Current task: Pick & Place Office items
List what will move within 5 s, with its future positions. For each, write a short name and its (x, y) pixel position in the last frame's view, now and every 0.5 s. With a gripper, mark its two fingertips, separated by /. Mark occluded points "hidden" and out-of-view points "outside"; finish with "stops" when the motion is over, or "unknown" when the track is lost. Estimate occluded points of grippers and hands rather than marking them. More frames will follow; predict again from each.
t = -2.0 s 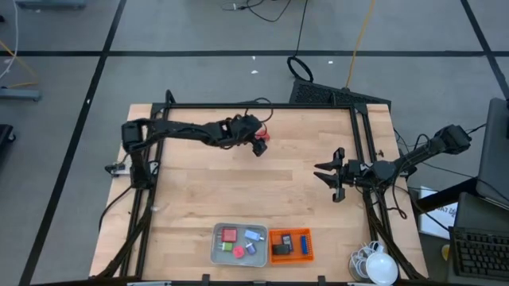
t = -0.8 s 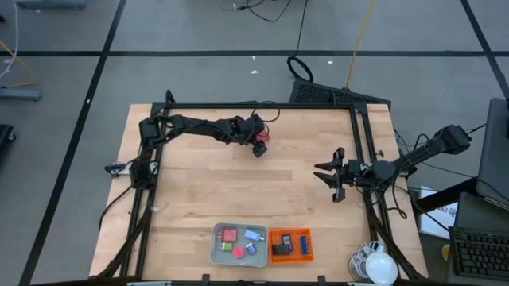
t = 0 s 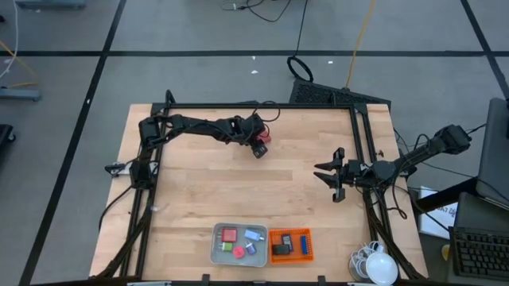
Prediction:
red charger plug: (264, 137) (268, 137) (274, 161) (268, 203) (246, 237) (231, 237) (233, 235) (233, 238) stops
robot's left gripper: (257, 136)/(262, 143) (261, 133)/(266, 141) (269, 154)/(271, 165) (265, 194)/(262, 207) (242, 232)/(237, 246) (232, 230)/(229, 244) (231, 230)/(229, 243) (232, 230)/(230, 243) (233, 230)/(230, 244) (235, 236)/(231, 249) (219, 202)/(212, 215)

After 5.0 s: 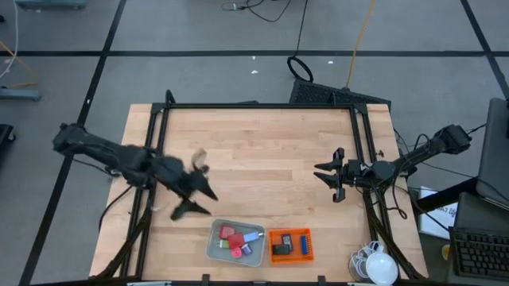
robot's left gripper: (219, 202)/(212, 215) (189, 155)/(186, 171) (186, 138)/(188, 151) (195, 150)/(195, 163) (199, 156)/(198, 169) stops

